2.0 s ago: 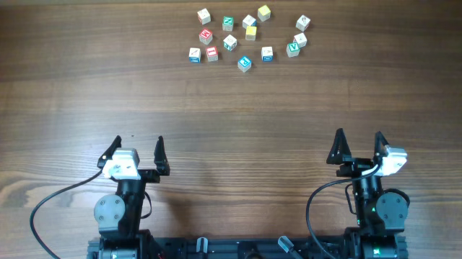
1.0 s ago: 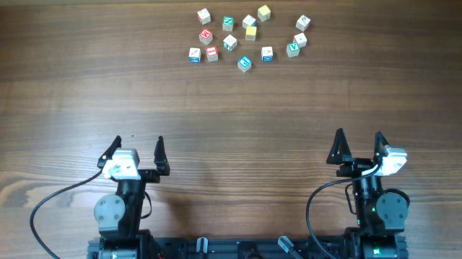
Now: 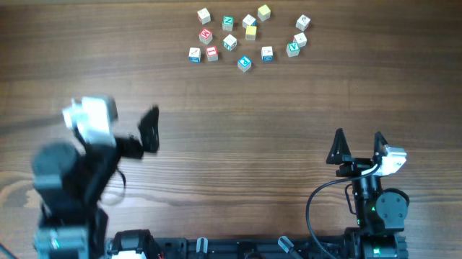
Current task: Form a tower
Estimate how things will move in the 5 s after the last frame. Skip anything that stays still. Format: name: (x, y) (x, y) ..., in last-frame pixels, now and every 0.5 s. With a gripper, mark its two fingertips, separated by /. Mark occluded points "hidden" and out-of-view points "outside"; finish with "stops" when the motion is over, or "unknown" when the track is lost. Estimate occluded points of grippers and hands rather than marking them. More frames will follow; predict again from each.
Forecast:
red N letter block: (206, 37) (206, 37) hidden (206, 35) (205, 35) hidden hidden hidden hidden hidden (268, 115)
robot's left gripper: (111, 105)/(156, 111) (173, 1)/(209, 15) (194, 29)/(220, 41) (194, 26)/(214, 35) (198, 27)/(214, 34) (196, 11)/(204, 14) (197, 66)/(206, 69) (221, 115)/(228, 118) (235, 109)/(241, 113) (264, 105)/(273, 110) (261, 99)/(281, 110)

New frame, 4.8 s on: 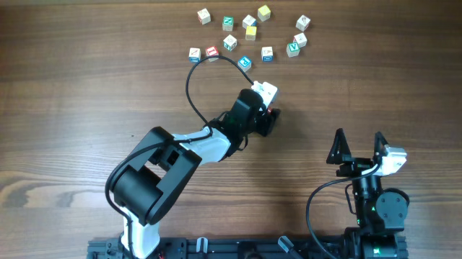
robot's left gripper: (264, 104)/(279, 112) (233, 16)/(263, 28) (222, 31)/(245, 42) (223, 36)/(240, 46) (222, 31)/(239, 43) (225, 35)/(236, 45) (227, 29)/(233, 34) (284, 60)/(291, 64) (290, 96)/(296, 98) (278, 99)/(288, 102) (280, 100)/(288, 103)

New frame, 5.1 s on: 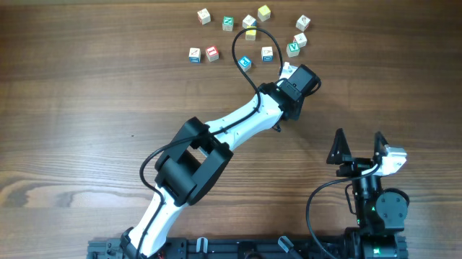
robot's left gripper: (280, 100)/(288, 103) (279, 102)/(287, 104) (280, 103)/(288, 106) (280, 105)/(288, 107) (280, 106)/(288, 108) (279, 106)/(287, 109) (278, 107)/(288, 109) (278, 106)/(293, 110) (243, 78)/(262, 80) (267, 83)/(267, 83) (283, 102)/(283, 102)

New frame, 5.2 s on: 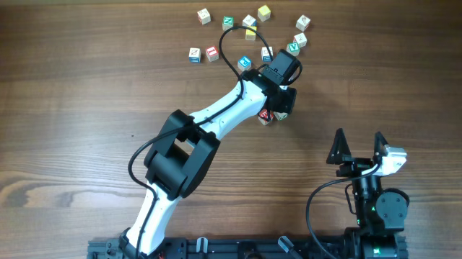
red N letter block: (266, 117) (266, 117) (265, 118) (265, 118) (263, 118) (259, 117) stops
white block with green sides: (281, 112) (281, 113) (281, 113) hidden hidden (268, 108) (267, 106) (265, 104) (264, 101) hidden hidden
robot's left gripper: (285, 103)/(285, 103) (295, 105)/(295, 105) (290, 113)/(290, 113) (288, 115)/(288, 115) (288, 115)/(288, 115) (278, 100)/(295, 106) (261, 96)/(276, 102) (269, 106)/(274, 108) (264, 94)/(268, 96) (258, 106)/(262, 108) (254, 105)/(264, 110)

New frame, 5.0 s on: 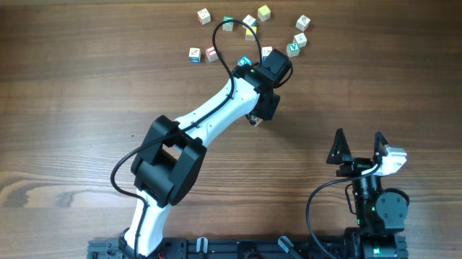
robot's left gripper: (254, 105)/(265, 110) (245, 105)/(268, 122) (252, 110)/(262, 119) (256, 111)/(262, 116) (257, 107)/(264, 111) (243, 116)/(250, 121) (252, 109)/(257, 114) (255, 110)/(262, 117) (250, 102)/(272, 124) (160, 37)/(200, 44) (130, 66)/(167, 65)
robot's right gripper: (339, 130)/(375, 133) (339, 130)/(375, 133) (339, 130)/(375, 133) (339, 130)/(375, 133) (339, 130)/(375, 133) (339, 130)/(375, 133) (339, 130)/(375, 133) (339, 130)/(375, 133) (339, 130)/(375, 133) (335, 130)/(362, 133) (323, 101)/(347, 106)

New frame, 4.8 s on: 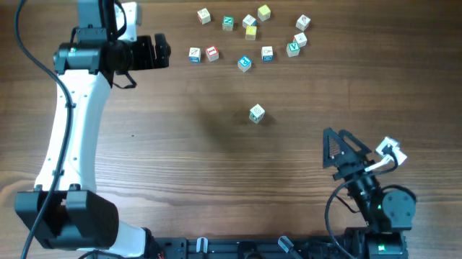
robot's left gripper: (134, 54)/(170, 51) (129, 110)/(167, 111) (133, 117)/(170, 116) stops
robot's right gripper: (327, 130)/(340, 131) (312, 56)/(343, 65) (284, 27)/(315, 34) (280, 46)/(299, 47) (292, 44)/(300, 44) (250, 96)/(260, 97) (253, 100)/(262, 98) (248, 107)/(256, 102) (252, 106)/(259, 101) (252, 110)/(259, 105) (250, 111)/(261, 103)

